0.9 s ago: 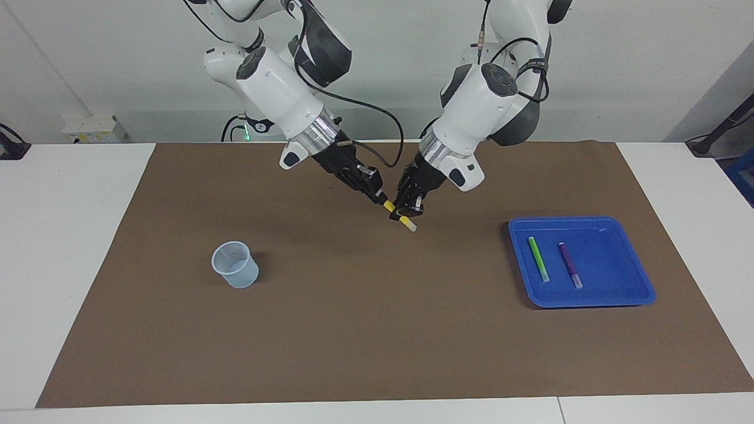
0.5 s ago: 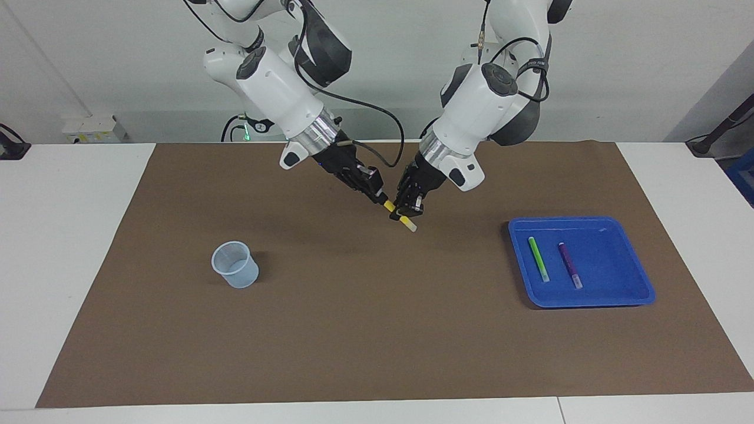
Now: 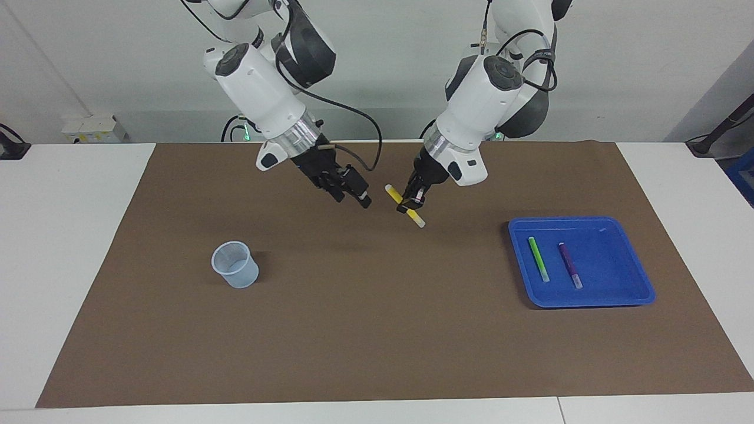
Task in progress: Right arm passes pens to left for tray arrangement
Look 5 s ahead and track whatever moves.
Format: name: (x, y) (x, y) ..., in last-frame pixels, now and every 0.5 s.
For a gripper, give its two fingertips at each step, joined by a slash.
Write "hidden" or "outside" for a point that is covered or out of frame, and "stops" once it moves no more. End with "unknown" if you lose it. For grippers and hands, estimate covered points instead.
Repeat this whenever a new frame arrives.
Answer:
yellow pen: (405, 206) (458, 202) (513, 206) (549, 211) (589, 226) (604, 254) (605, 266) (601, 269) stops
robot's left gripper: (404, 210)/(406, 205) (451, 205)/(455, 200) (508, 208)/(512, 205) (566, 216)/(572, 215) (594, 234)/(600, 233) (602, 262)/(608, 262) (600, 267)/(606, 267) (593, 266)/(618, 264) (606, 251)/(640, 248) (588, 218)/(622, 216) (567, 188)/(603, 184)
robot's right gripper: (341, 200)/(365, 205) (255, 194)/(286, 197) (181, 180)/(215, 184) (179, 179)/(219, 179) (179, 167)/(219, 167) stops

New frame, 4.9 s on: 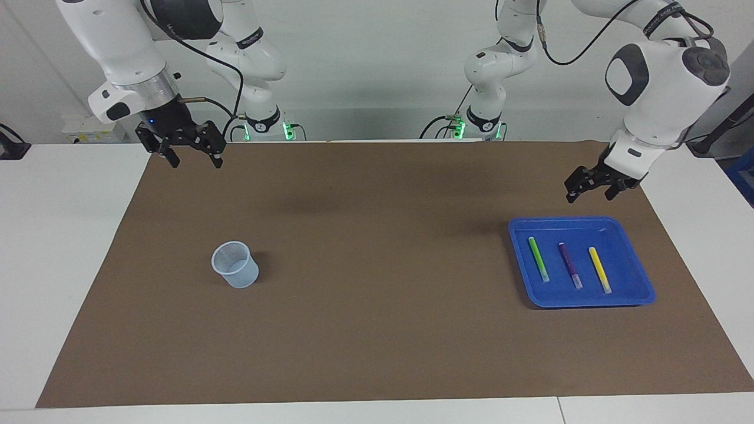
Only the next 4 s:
robot's left gripper: (570, 197)/(606, 193) (552, 164)/(589, 160) (548, 177)/(584, 172) stops

